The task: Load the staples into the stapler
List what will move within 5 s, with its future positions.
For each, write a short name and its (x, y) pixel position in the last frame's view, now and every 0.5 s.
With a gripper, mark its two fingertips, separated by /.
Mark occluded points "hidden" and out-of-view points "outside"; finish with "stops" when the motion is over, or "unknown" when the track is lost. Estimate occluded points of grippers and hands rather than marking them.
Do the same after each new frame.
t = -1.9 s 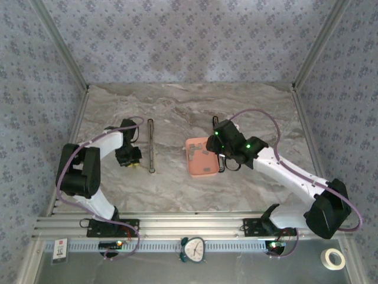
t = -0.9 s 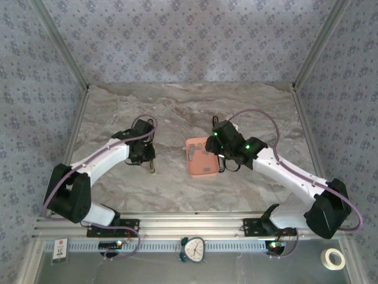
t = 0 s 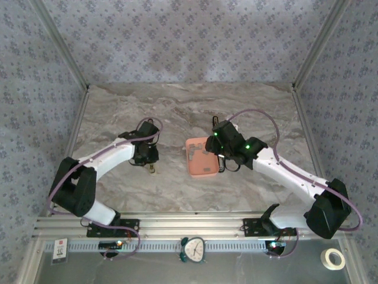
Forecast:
robot's left gripper: (150, 161)/(152, 160) (149, 162)/(151, 162) (148, 162)/(149, 162) (147, 163)/(149, 163) (148, 164)/(149, 163) (146, 164)/(151, 164) (145, 164)/(151, 163) (138, 147)/(150, 145) (143, 134)/(156, 133) (144, 134)/(152, 134) (146, 134)/(150, 134)
robot's right gripper: (210, 144)/(220, 147) (210, 144)/(220, 147) (210, 144)/(220, 147) (210, 144)/(220, 148) (210, 144)/(220, 147) (210, 143)/(221, 146) (210, 143)/(221, 146) (211, 143)/(221, 146) (210, 141)/(220, 144) (208, 140)/(219, 143) (202, 141)/(213, 144)

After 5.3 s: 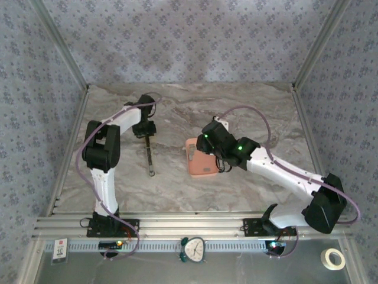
beige stapler: (148, 149) (150, 151) (152, 153) (153, 152) (153, 152) (153, 153) (154, 152) (156, 148) (160, 141) (167, 138) (179, 141)
robot's left gripper: (145, 137)/(149, 136) (142, 142)/(146, 140) (141, 145)/(144, 142) (138, 143)/(147, 136) (119, 140)/(130, 129) (108, 152)/(118, 139) (108, 152)/(118, 140) (106, 151)/(116, 138) (110, 134)/(119, 125) (125, 121)/(133, 122) (145, 131)/(149, 145)
robot's right gripper: (201, 141)/(212, 144) (199, 142)/(209, 144) (198, 141)/(209, 143) (195, 141)/(206, 143) (164, 146)/(176, 144) (153, 156)/(164, 152) (153, 157)/(161, 153) (154, 153)/(157, 151) (153, 143)/(156, 141) (178, 136)/(180, 133) (196, 142)/(197, 138)

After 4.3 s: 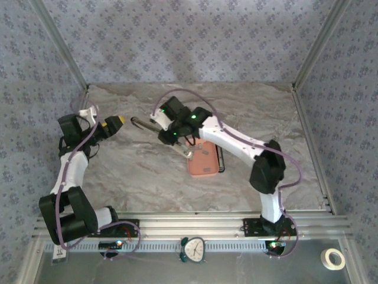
beige stapler: (162, 137) (174, 140) (187, 143) (187, 146) (187, 147) (188, 145) (189, 144) (189, 144) (188, 147) (186, 155) (184, 158)
robot's left gripper: (116, 124)/(123, 119) (138, 126)/(144, 136) (151, 135)/(154, 150) (157, 141)/(158, 154) (158, 145)/(159, 151) (158, 145)/(158, 149) (159, 143)/(159, 148) (159, 142)/(158, 147) (158, 141)/(158, 146) (158, 147)/(157, 152) (169, 150)/(169, 155)
robot's right gripper: (162, 138)/(165, 135) (195, 136)/(196, 132) (196, 145)/(196, 141) (192, 148)/(192, 144) (192, 149)/(192, 145) (195, 155)/(195, 141) (215, 154)/(220, 138) (219, 154)/(222, 141) (221, 153)/(222, 147) (214, 160)/(215, 154) (203, 164)/(204, 157)

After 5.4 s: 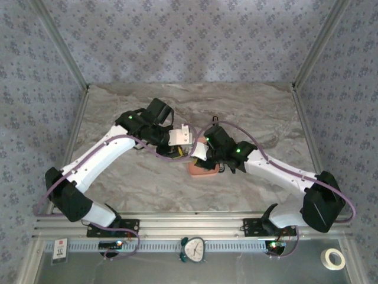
beige stapler: (184, 156) (184, 155) (183, 156) (181, 157) (174, 154) (165, 156) (158, 160) (159, 157) stops
robot's left gripper: (181, 148)/(181, 153) (185, 150)/(185, 156) (184, 143)/(184, 157) (180, 148)/(179, 162) (180, 150)/(180, 153) (165, 146)/(168, 148) (159, 151)/(163, 151) (160, 151)/(163, 151) (150, 134)/(164, 136) (136, 131)/(152, 130) (136, 132)/(151, 132)
robot's right gripper: (195, 161)/(196, 154) (192, 163)/(194, 156) (187, 161)/(188, 155) (187, 162)/(189, 155) (189, 161)/(192, 150) (200, 156)/(208, 144) (204, 152)/(213, 144) (208, 146)/(219, 142) (215, 130)/(227, 131) (214, 127)/(224, 128) (215, 129)/(221, 129)

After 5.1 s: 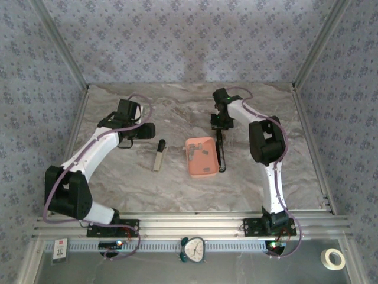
black stapler: (220, 144) (221, 152) (222, 161) (217, 165) (211, 167) (205, 173) (200, 175) (195, 178) (192, 180) (194, 180) (196, 180)
robot's left gripper: (136, 132)/(151, 132) (148, 130)/(161, 131) (181, 138)/(186, 148) (190, 145)/(189, 158) (190, 154)/(188, 163) (182, 163)/(182, 166) (174, 172)/(174, 176) (171, 172)/(171, 176) (176, 170)/(176, 174) (181, 169)/(181, 173) (194, 169)/(195, 173)
robot's right gripper: (216, 129)/(220, 129) (224, 138)/(228, 137) (215, 152)/(217, 149) (201, 161)/(202, 157) (195, 164)/(195, 160) (195, 170)/(198, 160) (207, 167)/(215, 165) (215, 179)/(223, 182) (212, 176)/(217, 179) (211, 179)/(214, 181) (211, 179)/(213, 181)

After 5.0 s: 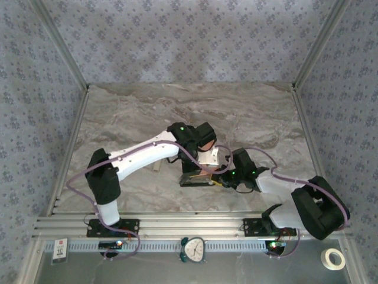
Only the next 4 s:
robot's left gripper: (194, 169)/(195, 173) (209, 172)/(210, 176) (211, 172)/(212, 176) (213, 172)/(216, 182) (192, 156)/(199, 167) (175, 149)/(186, 158) (115, 132)/(138, 132) (104, 148)/(124, 145) (104, 138)/(124, 135)
robot's right gripper: (211, 179)/(213, 181) (210, 179)/(212, 180) (218, 178)/(222, 182) (224, 180)/(229, 185) (214, 175)/(222, 180) (211, 176)/(218, 180) (229, 147)/(247, 154) (257, 141)/(277, 146) (254, 140)/(273, 142)

